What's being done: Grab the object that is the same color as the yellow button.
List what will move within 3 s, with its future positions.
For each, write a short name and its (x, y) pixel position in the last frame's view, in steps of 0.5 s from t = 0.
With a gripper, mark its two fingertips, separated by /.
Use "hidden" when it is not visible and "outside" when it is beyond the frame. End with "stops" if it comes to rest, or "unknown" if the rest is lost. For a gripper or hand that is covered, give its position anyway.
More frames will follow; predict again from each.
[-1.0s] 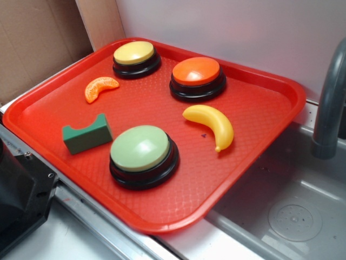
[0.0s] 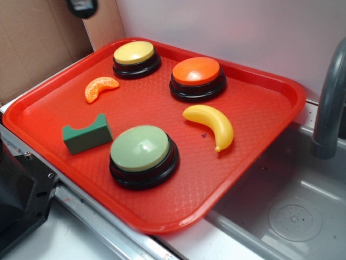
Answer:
yellow toy banana: (214, 122) (214, 122) (214, 122) (213, 124) (216, 123) (175, 80) (135, 36)
robot's right gripper: outside/(100, 10) (189, 19)/(168, 59) (219, 65)/(191, 97) (229, 115)/(197, 138) (240, 126)/(215, 146) (202, 87)/(194, 107) (145, 29)/(155, 45)

